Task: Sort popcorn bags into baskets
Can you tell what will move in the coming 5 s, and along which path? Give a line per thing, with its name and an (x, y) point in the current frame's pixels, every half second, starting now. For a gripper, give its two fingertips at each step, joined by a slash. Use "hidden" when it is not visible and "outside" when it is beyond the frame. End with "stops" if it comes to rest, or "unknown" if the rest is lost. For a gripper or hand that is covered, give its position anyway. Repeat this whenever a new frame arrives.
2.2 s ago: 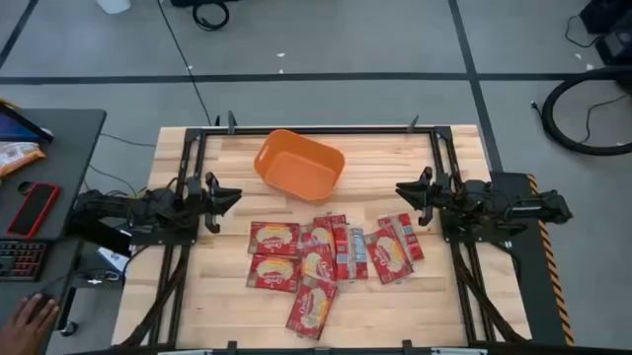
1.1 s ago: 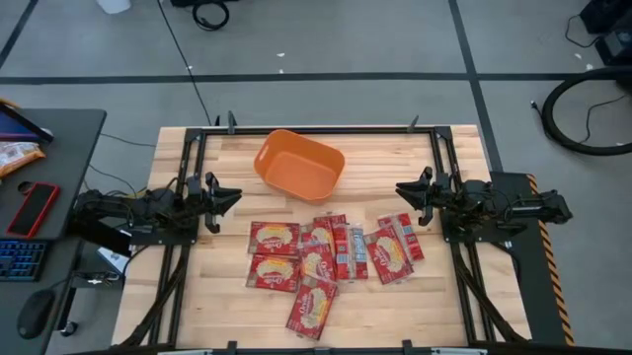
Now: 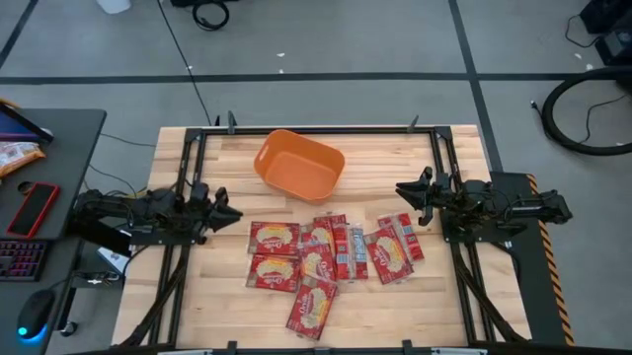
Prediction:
robot's left gripper: (242, 214)/(241, 217) (242, 202)/(241, 205) (242, 190)/(242, 193) (238, 180)/(239, 182) (235, 175)/(235, 177) (232, 171)/(233, 173) stops
robot's right gripper: (395, 189)/(396, 184) (402, 176)/(403, 172) (385, 188)/(386, 184) (354, 190)/(355, 184) (321, 202)/(321, 195) (329, 184)/(330, 179) (333, 191)/(333, 185) (352, 236)/(349, 229) (377, 233)/(374, 222) (377, 238)/(373, 228) (377, 231)/(377, 231)

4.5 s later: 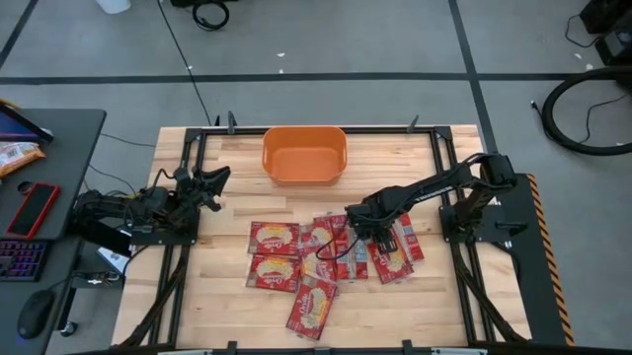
orange plastic basket: (304, 156) (304, 156) (304, 156) (304, 155) (303, 155) (308, 154) (317, 152) (323, 152) stops
red popcorn bag: (389, 254) hidden hidden hidden (346, 141) (331, 149) (333, 153) (329, 159) (326, 162) stops
robot's right gripper: (377, 238)/(373, 228) (377, 231)/(377, 231) (368, 196)/(368, 196) (356, 137)/(356, 137) (337, 116)/(337, 116) (329, 136)/(329, 136) (332, 149)/(331, 149) (331, 164)/(330, 163) (334, 147)/(330, 140) (358, 140)/(357, 135) (360, 138)/(361, 134)

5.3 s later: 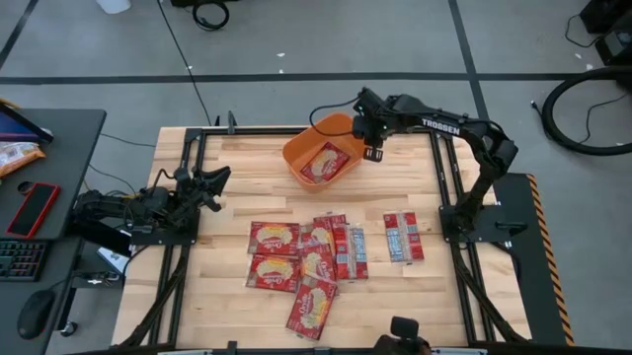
orange plastic basket: (326, 152) (334, 153) (341, 157) (341, 157) (346, 161) stops
red popcorn bag: (325, 163) (332, 163) (338, 168) (338, 168) (342, 172) stops
robot's right gripper: (367, 143)/(367, 138) (369, 156)/(370, 152) (372, 177)/(372, 172) (374, 164)/(374, 160) (377, 178)/(377, 176) (344, 213)/(343, 209) (333, 254)/(329, 241) (325, 252)/(322, 239) (323, 252)/(321, 241) (325, 246)/(324, 244) (325, 231)/(325, 231)

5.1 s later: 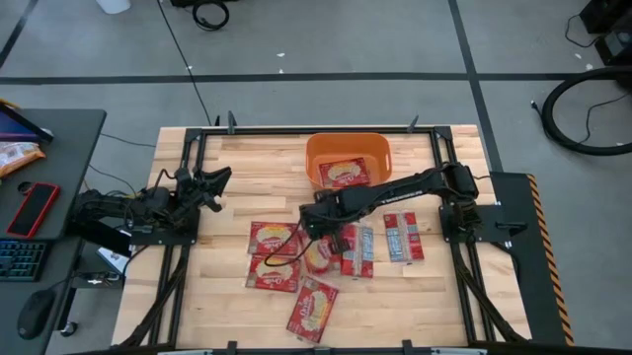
orange plastic basket: (349, 163) (349, 163) (349, 163) (349, 163) (369, 165) stops
red popcorn bag: (344, 174) (344, 174) (344, 174) (344, 174) (364, 177) stops
red popcorn bag: (320, 251) (330, 216) (341, 181) (361, 158) (381, 164) (364, 173) stops
robot's right gripper: (324, 225)/(323, 225) (329, 199)/(329, 199) (352, 163)/(352, 163) (372, 142)/(372, 142) (368, 152)/(368, 152) (360, 158)/(359, 158) (353, 158)/(351, 152) (353, 188)/(353, 180) (353, 195)/(353, 188) (353, 228)/(351, 220) (343, 252)/(340, 244)

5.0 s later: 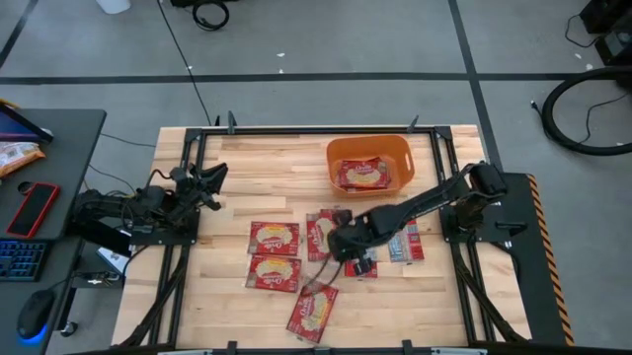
red popcorn bag: (324, 237) (324, 237) (324, 237) (322, 237) (323, 232) (326, 226) hidden hidden (367, 169) stops
robot's left gripper: (227, 164)/(228, 167) (235, 176)/(236, 179) stops
robot's right gripper: (343, 252)/(340, 244) (346, 262)/(337, 250) (342, 256)/(333, 246) (336, 256)/(333, 254) (331, 247)/(330, 247) (334, 225)/(334, 225) (359, 201)/(359, 201) (372, 164)/(372, 164) (386, 147)/(386, 146) (365, 167)/(366, 164) (342, 172)/(343, 167)

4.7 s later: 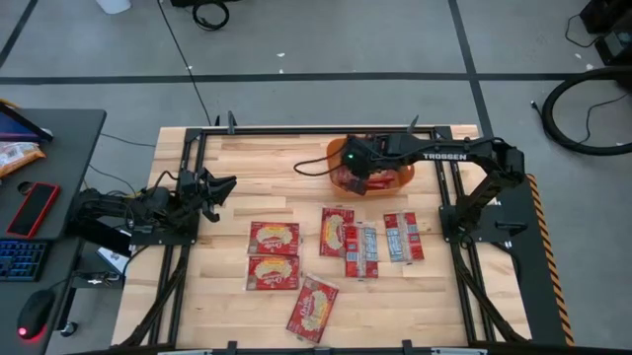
orange plastic basket: (370, 165) (370, 165) (359, 165) (348, 166) stops
red popcorn bag: (364, 177) (364, 177) (355, 176) (345, 176) stops
red popcorn bag: (362, 174) (362, 174) (354, 173) (345, 173) stops
red popcorn bag: (364, 175) (367, 174) (358, 171) (348, 168) (345, 165) stops
robot's left gripper: (236, 177)/(237, 180) (236, 177)/(237, 180) (236, 177)/(237, 180) (236, 177)/(237, 180) (237, 178)/(238, 181) (237, 179)/(238, 182) (237, 179)/(238, 182) (238, 180)/(238, 183) (241, 187)/(241, 190) stops
robot's right gripper: (353, 169)/(355, 164) (335, 177)/(336, 172) (308, 167)/(308, 162) (321, 177)/(321, 171) (348, 200)/(347, 194) (369, 186)/(368, 181) (360, 183)/(359, 177) (353, 231)/(352, 225) (383, 243)/(385, 235) (392, 244)/(401, 231) (387, 243)/(396, 231)

